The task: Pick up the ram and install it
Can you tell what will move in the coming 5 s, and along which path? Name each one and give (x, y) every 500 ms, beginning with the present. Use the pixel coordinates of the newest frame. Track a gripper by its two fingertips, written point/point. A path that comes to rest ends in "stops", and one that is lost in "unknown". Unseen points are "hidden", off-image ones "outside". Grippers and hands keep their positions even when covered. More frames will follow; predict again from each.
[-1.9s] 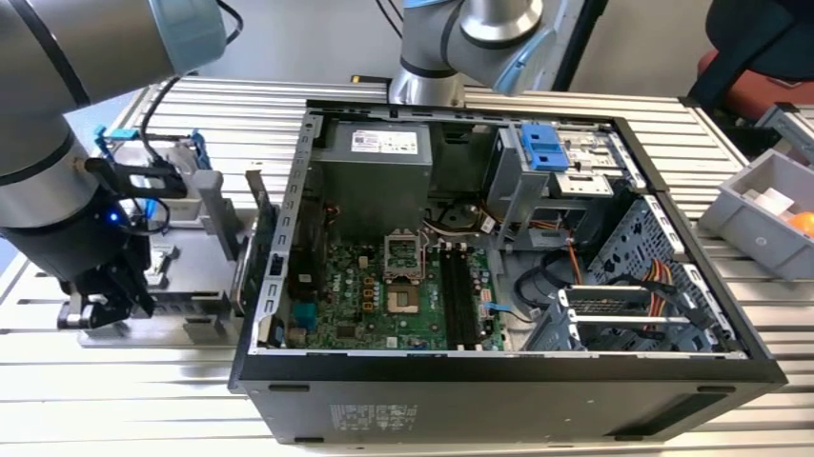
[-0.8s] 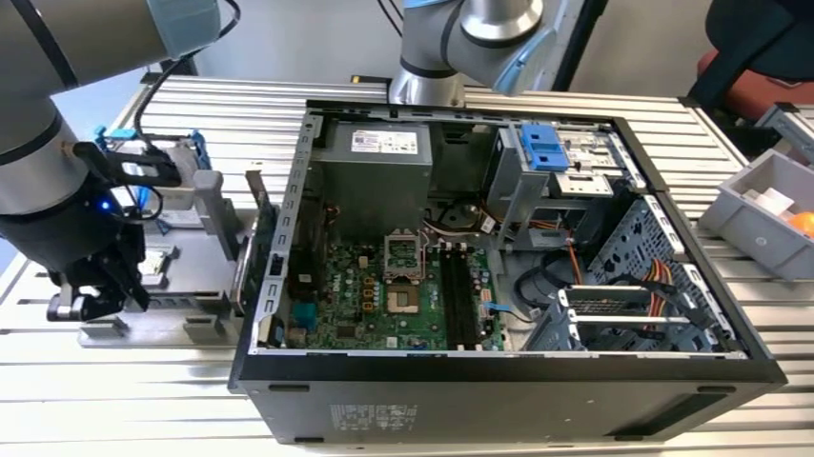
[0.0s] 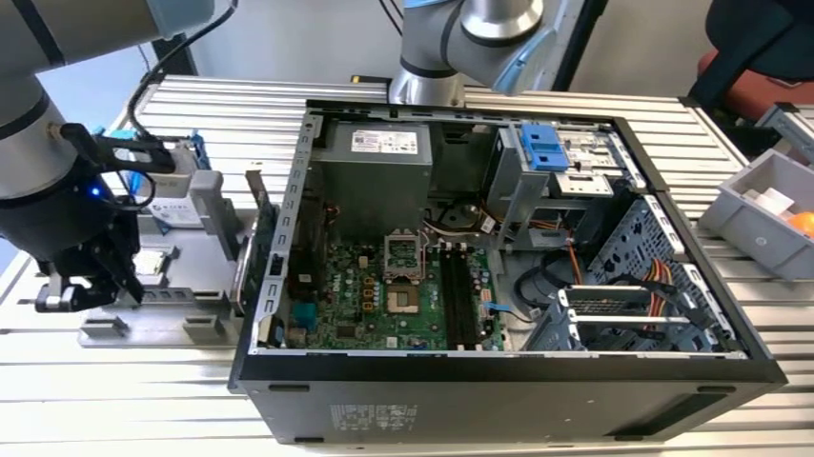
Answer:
RAM stick: (128, 294) (125, 291) (122, 286) (119, 282) (117, 278) (114, 275) (111, 271) (109, 268) (107, 265) (106, 263) (103, 259)
gripper: (132, 298)/(132, 298) (127, 292)/(127, 292) (124, 288)/(124, 288) (121, 285)/(121, 285) (118, 281)/(118, 281) (115, 277)/(115, 277) (112, 273)/(112, 273) (110, 271)/(110, 271) (108, 268)/(108, 268) (107, 266)/(107, 266) (104, 262)/(104, 262)

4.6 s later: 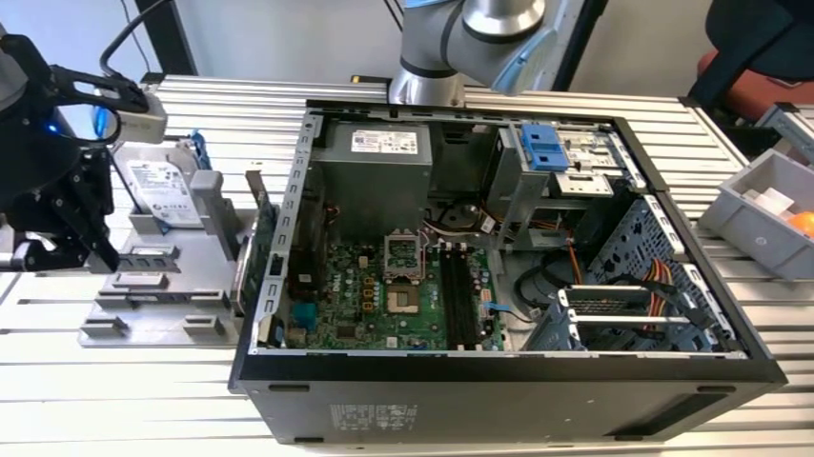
RAM stick: (106, 263) (102, 259) (98, 254) (95, 251) (91, 247) (87, 244) (83, 241) (81, 238) (79, 235) (77, 232) (75, 229)
gripper: (106, 265)/(106, 265) (103, 262)/(103, 262) (100, 258)/(100, 258) (97, 253)/(97, 253) (94, 250)/(94, 250) (92, 247)/(92, 247) (89, 243)/(89, 243) (87, 240)/(87, 240) (85, 238)/(85, 238) (83, 235)/(83, 235) (81, 232)/(81, 232)

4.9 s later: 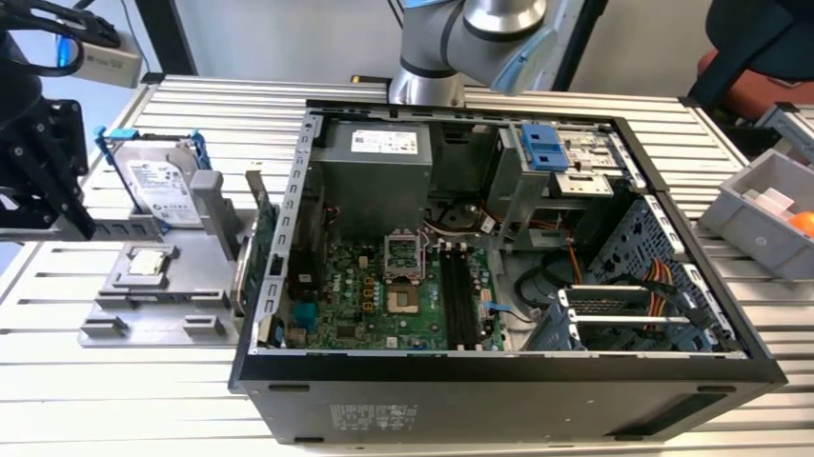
RAM stick: (75, 230) (73, 226) (70, 223) (68, 220) (65, 216) (61, 211) (68, 210) (86, 210) (106, 211) (124, 211) (142, 211)
gripper: (81, 233)/(81, 233) (78, 230)/(78, 230) (76, 226)/(76, 226) (73, 223)/(73, 223) (69, 217)/(69, 217) (66, 213)/(66, 213) (73, 213)/(73, 213) (94, 213)/(94, 213) (112, 214)/(112, 214) (129, 214)/(129, 214) (147, 214)/(147, 214)

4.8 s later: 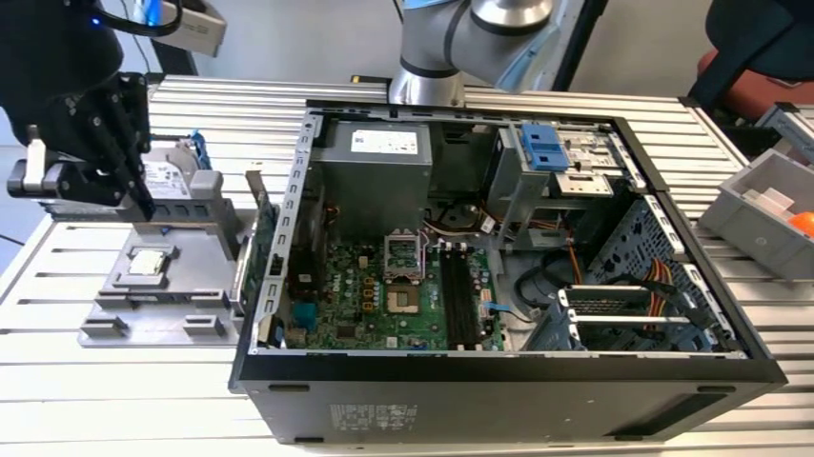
RAM stick: (135, 211) (153, 211) (172, 211) (193, 212) (213, 212) (233, 212) (257, 212) (282, 212) (307, 213) (332, 213) (358, 213)
gripper: (140, 214)/(140, 214) (159, 214)/(159, 214) (180, 214)/(180, 214) (199, 214)/(199, 214) (221, 215)/(221, 215) (243, 215)/(243, 215) (266, 215)/(266, 215) (291, 216)/(291, 216) (315, 216)/(315, 216) (340, 216)/(340, 216) (366, 216)/(366, 216)

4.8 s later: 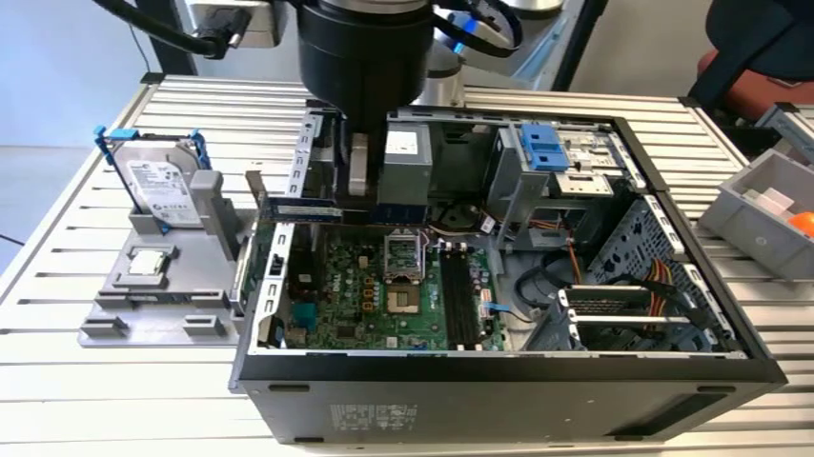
RAM stick: (347, 213) (374, 213) (402, 213) (429, 213) (455, 213) (482, 213) (502, 213) (513, 213) (517, 214) (517, 209) (513, 200)
gripper: (356, 216)/(356, 216) (381, 217)/(381, 217) (413, 217)/(413, 217) (436, 217)/(436, 217) (461, 218)/(461, 218) (486, 218)/(486, 218) (510, 218)/(510, 218) (514, 218)/(514, 218) (524, 218)/(524, 218) (518, 215)/(518, 215) (513, 202)/(513, 202)

